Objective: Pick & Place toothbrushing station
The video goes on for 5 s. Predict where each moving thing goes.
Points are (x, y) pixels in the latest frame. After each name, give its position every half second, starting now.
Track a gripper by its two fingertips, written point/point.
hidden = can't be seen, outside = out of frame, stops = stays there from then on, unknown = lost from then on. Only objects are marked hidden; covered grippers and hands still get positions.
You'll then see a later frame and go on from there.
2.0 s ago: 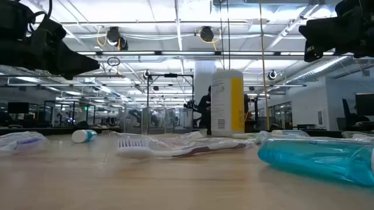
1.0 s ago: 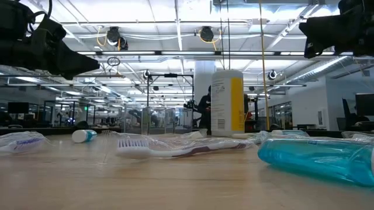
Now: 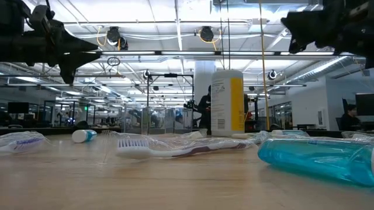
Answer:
wrapped blue and white toothbrush: (14, 137) (14, 137) (14, 137) (14, 137) (14, 137) (14, 137) (17, 138) (23, 138) (55, 107) (106, 68) (137, 58)
robot's left gripper: (100, 55)/(98, 47) (106, 49)/(106, 41) (78, 80)/(81, 75) (35, 105)/(45, 103) (5, 125)/(20, 126) outside/(10, 136) (5, 143)/(13, 144) (16, 142)/(18, 142) (63, 107)/(64, 107) (114, 53)/(115, 53) (147, 45)/(147, 44)
robot's right gripper: (284, 19)/(279, 23) (265, 31)/(262, 33) (265, 35)/(261, 37) (265, 36)/(261, 37) (259, 35)/(257, 36) (254, 37)/(253, 39) (255, 34)/(254, 37) (254, 37)/(253, 39) stops

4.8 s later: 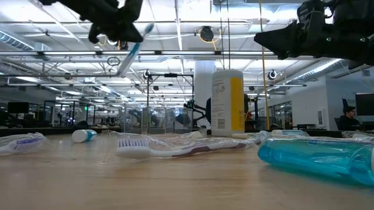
wrapped blue and white toothbrush: (134, 51) (140, 69) (147, 87) (145, 100) (142, 105) stops
robot's left gripper: (142, 39)/(143, 39) (155, 62)/(155, 62) (150, 78)/(151, 78) (151, 91)/(154, 91) (151, 92)/(155, 92) (148, 87)/(157, 87) (153, 52)/(159, 43) (123, 75)/(128, 65) (86, 88)/(92, 79) (79, 87)/(87, 79) (67, 122)/(84, 116)
robot's right gripper: (254, 36)/(253, 38) (254, 39)/(253, 41) (254, 39)/(253, 41) (254, 39)/(253, 41) (254, 39)/(253, 41) (254, 39)/(253, 41) (254, 42)/(253, 44) (254, 42)/(253, 44) (254, 38)/(253, 42) (256, 44)/(257, 46) (256, 64)/(259, 64)

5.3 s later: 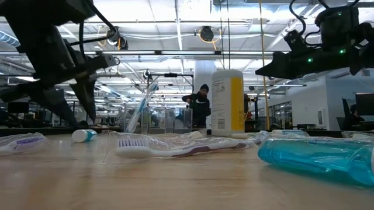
small blue mouthwash bottle with white cap: (85, 136) (84, 136) (84, 136) (85, 135) (84, 135) (81, 133) (84, 131) (106, 116) (154, 73) (180, 17) (176, 1)
robot's left gripper: (75, 124)/(93, 118) (70, 139)/(88, 135) (62, 136)/(81, 133) (81, 130)/(99, 125) (79, 136)/(98, 131) (54, 139)/(73, 137) (69, 133)/(80, 132) (82, 124)/(92, 120) (140, 78)/(148, 65) (164, 14)/outside (155, 4)/outside
robot's right gripper: (257, 73)/(263, 74) (259, 74)/(265, 75) (260, 77)/(266, 78) (260, 81)/(266, 83) (260, 81)/(266, 83) (260, 81)/(266, 83) (260, 81)/(266, 83) (258, 80)/(263, 82) (260, 33)/(255, 38) (235, 24)/(227, 29) (203, 35)/(199, 39)

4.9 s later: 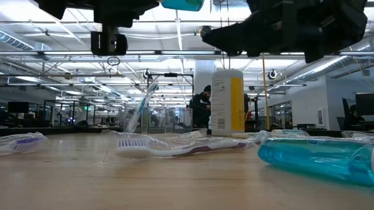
small blue mouthwash bottle with white cap: (176, 0) (175, 6) (175, 10) (180, 7) (183, 5) (186, 7) (188, 12) (188, 23) (188, 34) (188, 47) (191, 63)
robot's left gripper: (155, 2)/outside (155, 14)/outside (152, 12)/outside (159, 20)/(162, 1) (162, 7)/outside (165, 11)/outside (168, 10)/outside (169, 13)/outside (170, 32)/(171, 16) (170, 55)/(172, 44) (175, 59)/(180, 45)
robot's right gripper: (205, 34)/(201, 38) (207, 15)/(200, 21) (203, 6)/(196, 13) (200, 1)/(193, 9) (200, 4)/(193, 10) (199, 5)/(194, 9) (198, 5)/(195, 8) (198, 6)/(195, 9) (197, 19)/(194, 21) (196, 48)/(194, 48) (197, 65)/(196, 64)

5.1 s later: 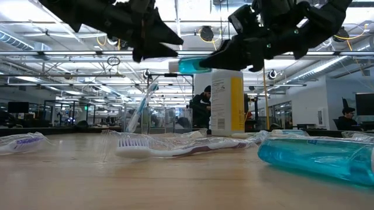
small blue mouthwash bottle with white cap: (191, 66) (227, 55) (212, 30) (197, 12) (195, 9) (192, 16) (183, 33) (173, 52) (158, 83) (154, 95) (150, 98)
robot's left gripper: (178, 54)/(182, 42) (175, 51)/(181, 49) (183, 34)/(187, 26) (188, 9)/outside (189, 3)/outside (188, 3)/outside (186, 26)/(187, 21) (168, 40)/(171, 35) (160, 77)/(164, 74) (154, 90)/(158, 89) (152, 92)/(156, 90)
robot's right gripper: (200, 64)/(199, 64) (235, 54)/(234, 54) (219, 31)/(217, 35) (205, 9)/(202, 15) (203, 11)/(201, 17) (203, 14)/(200, 19) (199, 33)/(197, 39) (203, 57)/(202, 61) stops

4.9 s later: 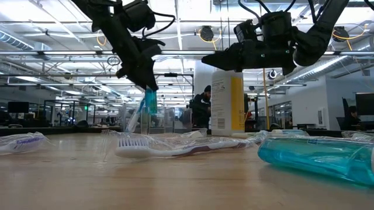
wrapped blue and white toothbrush: (140, 107) (137, 107) (131, 108) stops
small blue mouthwash bottle with white cap: (151, 97) (149, 100) (144, 109) (145, 117) (146, 115) (144, 115) (144, 116) (145, 118) stops
clear acrylic organizer: (157, 121) (154, 121) (148, 121) stops
robot's left gripper: (152, 92)/(156, 90) (151, 94)/(154, 92) (146, 100)/(149, 99) (148, 113)/(152, 113) (147, 108)/(151, 107) (147, 108)/(150, 107) (146, 108)/(149, 108) (144, 108)/(151, 107) (147, 100)/(153, 99) (152, 75)/(157, 70) (165, 108)/(173, 102)
robot's right gripper: (204, 59)/(203, 60) (204, 58)/(203, 60) (204, 58)/(203, 60) (204, 58)/(203, 61) (204, 63)/(204, 66) (204, 62)/(204, 66) (204, 62)/(203, 65) (204, 62)/(203, 66) (204, 61)/(203, 65) (204, 61)/(203, 65) (205, 69)/(205, 73)

